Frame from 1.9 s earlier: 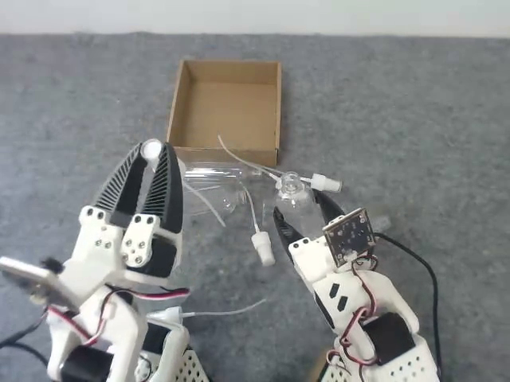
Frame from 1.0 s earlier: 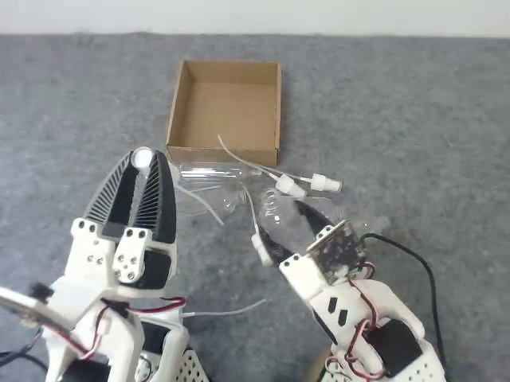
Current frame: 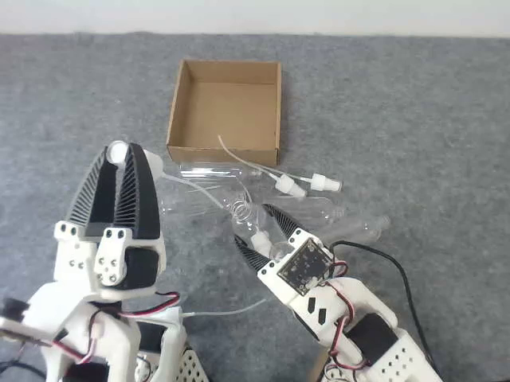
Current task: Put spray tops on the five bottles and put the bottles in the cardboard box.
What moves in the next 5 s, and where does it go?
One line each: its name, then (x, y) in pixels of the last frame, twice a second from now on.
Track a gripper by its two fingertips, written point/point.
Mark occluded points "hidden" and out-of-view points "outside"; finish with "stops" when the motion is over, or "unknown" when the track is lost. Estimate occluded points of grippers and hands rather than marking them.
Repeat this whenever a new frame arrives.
clear plastic bottle: (259, 232) (256, 233) (252, 235) (255, 233) (259, 231) (258, 225) (257, 221) (257, 218) (260, 217) (265, 217) (269, 215)
white spray top with tube: (151, 167) (163, 170) (175, 172) (200, 180) (229, 189) (228, 189) (227, 189) (227, 189) (235, 193) (244, 198) (242, 185)
left gripper: (106, 146)/(132, 143) (123, 147)/(149, 145) (141, 148)/(166, 147) (174, 154)/(198, 157) (210, 162)/(235, 169) (208, 162)/(232, 169) (206, 163)/(230, 169) (206, 165)/(230, 170) (215, 169)/(239, 176) (223, 178)/(247, 185) (258, 202)/(276, 213)
right gripper: (234, 235)/(263, 204) (231, 238)/(260, 206) (229, 242)/(256, 209) (230, 240)/(259, 207) (233, 236)/(262, 205) (230, 232)/(260, 199) (227, 229)/(258, 193) (228, 226)/(258, 190) (231, 227)/(260, 188) (235, 228)/(264, 187) (241, 220)/(271, 182)

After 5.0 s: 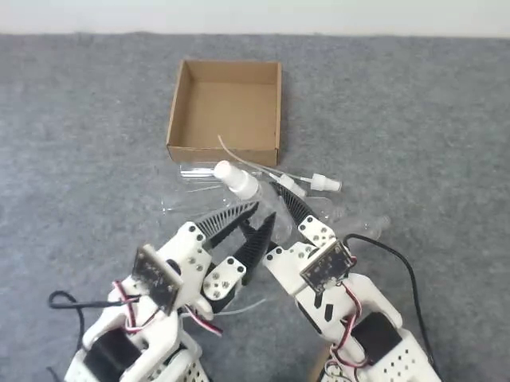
white spray top with tube: (242, 185) (246, 182) (249, 180) (243, 186) (243, 191) (246, 193) (255, 195) (264, 196) (269, 197) (271, 198) (263, 199)
left gripper: (258, 202)/(276, 213) (229, 189)/(248, 197) (178, 168)/(197, 171) (184, 158)/(204, 159) (197, 158)/(216, 159) (208, 163)/(227, 165) (222, 170)/(239, 173) (235, 175)/(251, 180) (242, 180)/(258, 186) (241, 181)/(257, 187) (207, 170)/(225, 173)
right gripper: (241, 220)/(271, 182) (245, 216)/(277, 179) (244, 207)/(279, 178) (236, 212)/(270, 183) (233, 216)/(267, 188) (235, 219)/(267, 190) (238, 224)/(271, 192) (242, 229)/(275, 193) (245, 229)/(279, 194) (247, 228)/(281, 194) (242, 218)/(276, 190)

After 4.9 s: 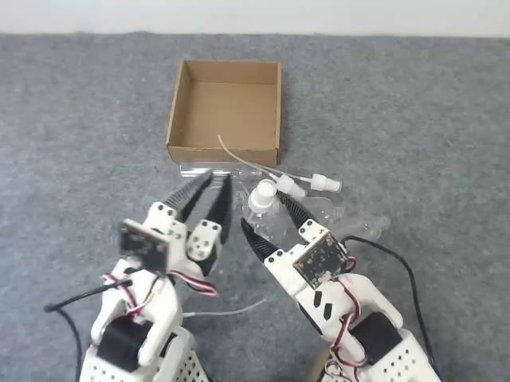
clear plastic bottle: (269, 220) (269, 220) (264, 223) (259, 220) (255, 219) (256, 220) stops
white spray top with tube: (263, 199) (262, 199) (257, 201) (263, 211) (267, 217) (266, 218) (266, 219) (262, 221) stops
left gripper: (212, 171)/(229, 174) (188, 165)/(205, 166) (230, 178)/(240, 189) (227, 182)/(241, 189) (209, 179)/(225, 183) (177, 168)/(195, 170) (215, 185)/(251, 199) (232, 195)/(271, 214) (221, 193)/(261, 210) (206, 192)/(248, 206) (177, 186)/(219, 193)
right gripper: (242, 218)/(277, 190) (241, 218)/(276, 189) (240, 227)/(270, 194) (237, 228)/(267, 196) (236, 227)/(265, 197) (236, 227)/(265, 199) (237, 229)/(265, 200) (233, 234)/(261, 204) stops

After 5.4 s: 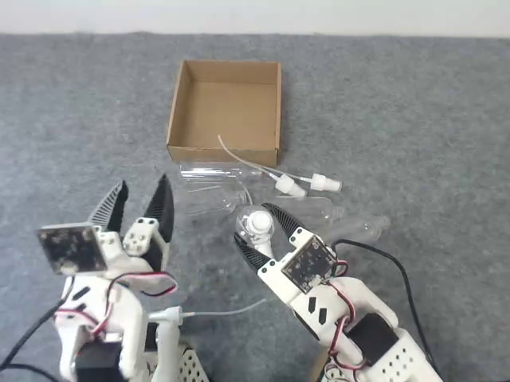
clear plastic bottle: (255, 223) (255, 223) (259, 220) (259, 203) (243, 181) (225, 143) (213, 98) (202, 78) (196, 68) (197, 73) (199, 78)
white spray top with tube: (258, 222) (258, 222) (265, 220) (267, 205) (243, 175) (220, 128) (208, 81) (197, 61) (191, 50) (191, 56) (195, 61)
left gripper: (124, 180)/(165, 174) (110, 188)/(126, 186) (105, 192)/(110, 191) stops
right gripper: (234, 232)/(262, 203) (234, 232)/(262, 203) (237, 228)/(266, 198) (234, 213)/(266, 179) (216, 190)/(250, 155) (202, 152)/(235, 122) (195, 109)/(226, 87) (184, 87)/(214, 69) (176, 74)/(207, 59) (176, 76)/(209, 63) (180, 79)/(211, 66)

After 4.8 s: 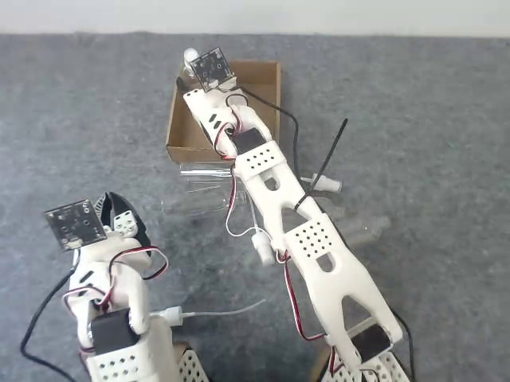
clear plastic bottle: (198, 78) (201, 78) (203, 78) (204, 82) (204, 85) (203, 84) (203, 84) (200, 84) (200, 88) (200, 91) (201, 92)
right gripper: (178, 79)/(210, 65) (183, 80)/(213, 67) (188, 82)/(216, 69) (188, 82)/(216, 70) (186, 83)/(216, 71) (186, 86)/(217, 73) (186, 88)/(217, 73) (181, 90)/(213, 69) (178, 92)/(211, 66) (181, 96)/(215, 72) (187, 101)/(220, 82)

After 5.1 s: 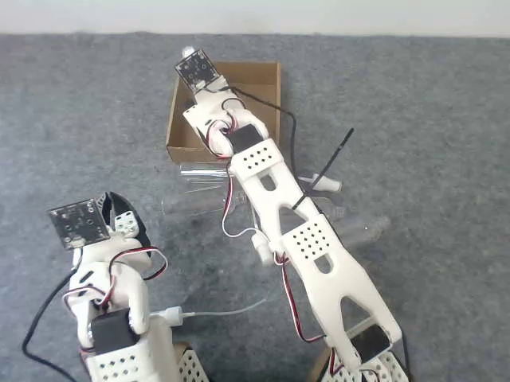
clear plastic bottle: (201, 92) (201, 93) (202, 93) (207, 97) (213, 100) (218, 104) (221, 107) stops
white spray top with tube: (192, 63) (193, 63) (194, 64) (200, 68) (207, 72) (213, 76) (217, 79) stops
open cardboard box: (225, 112) (225, 112) (226, 113) (232, 116) (238, 119) (244, 122) (249, 125) (251, 126) stops
clear plastic bottle: (220, 174) (220, 174) (220, 174) (220, 178) (219, 182) (219, 186) (219, 191) stops
clear plastic bottle: (202, 201) (202, 201) (202, 202) (203, 206) (203, 210) (203, 215) (202, 219) stops
white spray top with tube: (273, 174) (273, 175) (274, 176) (274, 181) (274, 187) (274, 192) (274, 195) stops
right gripper: (188, 103)/(222, 84) (206, 114)/(236, 97) (234, 124)/(260, 110) (247, 126)/(271, 113) (259, 128)/(283, 116) (269, 131)/(292, 119) (273, 134)/(297, 122) (276, 134)/(299, 122) (278, 134)/(301, 123) (279, 131)/(302, 120) (284, 150)/(307, 138)

